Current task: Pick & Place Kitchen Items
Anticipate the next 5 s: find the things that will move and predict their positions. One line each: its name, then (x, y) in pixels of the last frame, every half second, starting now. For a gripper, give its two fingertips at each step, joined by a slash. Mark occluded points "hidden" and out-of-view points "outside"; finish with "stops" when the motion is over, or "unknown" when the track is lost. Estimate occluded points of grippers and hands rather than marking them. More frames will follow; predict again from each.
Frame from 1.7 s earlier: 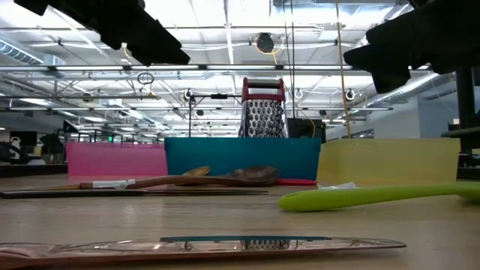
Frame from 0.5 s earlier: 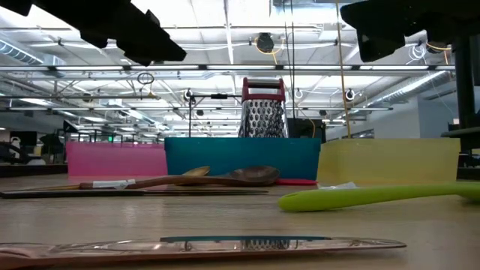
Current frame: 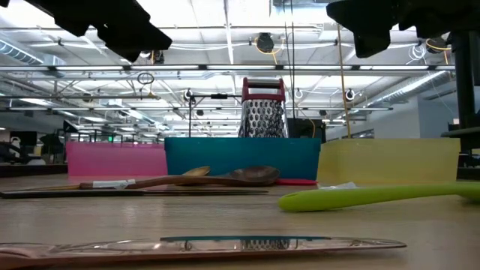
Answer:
robot's left gripper: (171, 42)/(149, 22) (164, 37)/(141, 15) (167, 38)/(146, 18) (180, 47)/(165, 33) (188, 54)/(175, 40) (193, 76)/(178, 66) (195, 72)/(180, 61) (195, 72)/(180, 61) (193, 71)/(176, 59) (193, 72)/(175, 60) (186, 67)/(164, 53)
robot's right gripper: (353, 0)/(324, 26) (333, 30)/(313, 48) (320, 38)/(305, 55) (320, 38)/(305, 55) (320, 38)/(305, 55) (320, 38)/(305, 55) (320, 38)/(305, 55) (320, 38)/(305, 55) (320, 37)/(305, 55) (320, 37)/(305, 55) (323, 51)/(308, 69)

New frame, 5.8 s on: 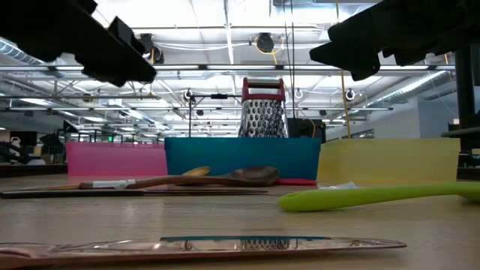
black table knife: (135, 194) (135, 194) (135, 194) (135, 194) (139, 194) (143, 194) (149, 194) (156, 193) stops
robot's left gripper: (156, 75)/(121, 55) (152, 114)/(110, 102) (153, 115)/(111, 101) (143, 158)/(116, 160) (126, 196)/(111, 204) (124, 216)/(122, 217) (149, 200)/(149, 200) (151, 199)/(149, 200) (151, 199)/(147, 201) (149, 197)/(143, 201) (148, 212)/(143, 218)
robot's right gripper: (323, 52)/(308, 68) (323, 52)/(308, 68) (323, 51)/(308, 68) (334, 47)/(313, 67) (335, 56)/(314, 74) stops

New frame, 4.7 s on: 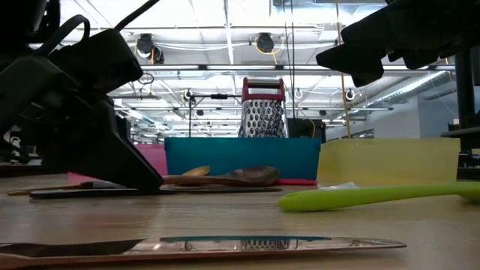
black table knife: (156, 192) (158, 192) (159, 192) (160, 192) (161, 192) (163, 192) (165, 192) (170, 192) (175, 193) stops
robot's left gripper: (147, 205)/(142, 210) (148, 212)/(141, 221) (148, 213)/(141, 222) (149, 212)/(143, 220) (149, 211)/(144, 219) (153, 207)/(148, 215) (164, 195)/(158, 202) (198, 151)/(195, 154) (220, 128)/(219, 128) (238, 126)/(236, 124) (238, 126)/(236, 124)

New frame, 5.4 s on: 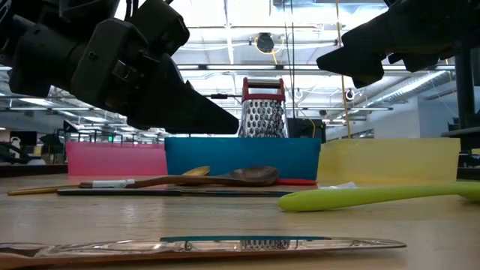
robot's left gripper: (238, 126)/(236, 124) (238, 126)/(236, 124) (238, 126)/(237, 124) (242, 116)/(241, 112) (241, 106)/(238, 101) (232, 104)/(229, 100) (212, 150)/(208, 150) (201, 167)/(197, 170) (198, 171)/(194, 176) (188, 178)/(182, 184) (188, 165)/(178, 171)
robot's right gripper: (335, 60)/(315, 77) (330, 60)/(311, 75) (321, 64)/(305, 77) (324, 63)/(307, 76) (324, 62)/(306, 74) (323, 60)/(306, 75) (321, 56)/(305, 72) stops

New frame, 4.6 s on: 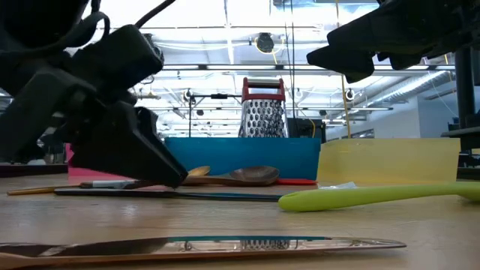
black table knife: (175, 195) (175, 195) (175, 195) (175, 195) (177, 195) (178, 195) (180, 193) (185, 187) (190, 181) (193, 177) (193, 177)
robot's left gripper: (189, 173)/(183, 179) (181, 174)/(168, 182) (165, 196)/(151, 205) (152, 217)/(140, 225) (156, 229)/(153, 231) (169, 214)/(166, 215) (184, 202)/(182, 204) (201, 188)/(199, 190) (206, 181)/(205, 182) (216, 170)/(215, 171) (216, 170)/(215, 171)
robot's right gripper: (322, 56)/(305, 72) (322, 56)/(305, 72) (321, 56)/(305, 72) (321, 56)/(305, 72) (321, 56)/(305, 72) (321, 56)/(305, 72) (311, 135)/(301, 145) (281, 212)/(276, 204) (286, 219)/(280, 210) (277, 212)/(275, 209) (276, 211)/(274, 207)

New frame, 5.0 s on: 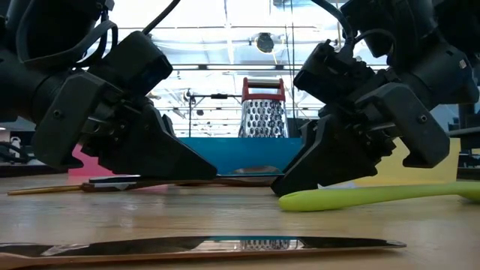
black table knife: (193, 177) (192, 177) (192, 178) (191, 178) (190, 178) (205, 152) (236, 94) (295, 93) (346, 118) hidden hidden
robot's left gripper: (216, 170)/(215, 171) (216, 170)/(215, 171) (216, 171)/(215, 173) (212, 189)/(209, 192) (227, 147)/(227, 146) (224, 41)/(223, 32) (219, 28)/(217, 18) stops
robot's right gripper: (276, 211)/(274, 207) (272, 204)/(270, 201) (271, 203)/(269, 200) (269, 200)/(267, 197) (270, 199)/(267, 196) (274, 171)/(272, 170) (310, 107)/(307, 108) (348, 95)/(347, 96) (382, 108)/(384, 107) (401, 145)/(405, 144) (391, 166)/(396, 165)

